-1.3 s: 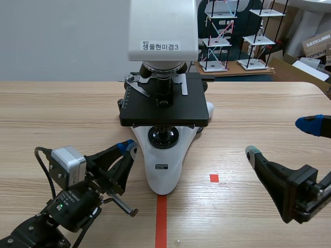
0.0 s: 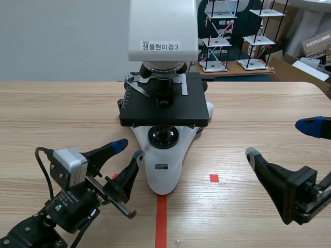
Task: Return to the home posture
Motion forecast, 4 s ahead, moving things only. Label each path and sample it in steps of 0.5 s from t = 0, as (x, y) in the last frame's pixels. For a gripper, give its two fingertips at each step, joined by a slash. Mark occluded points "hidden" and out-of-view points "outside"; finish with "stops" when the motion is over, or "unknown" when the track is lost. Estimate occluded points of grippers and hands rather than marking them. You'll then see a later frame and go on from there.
left gripper: (126, 142)/(141, 152) (98, 166)/(128, 199) (67, 144)/(110, 199) (47, 137)/(93, 191) (41, 131)/(87, 183) (39, 125)/(84, 175) stops

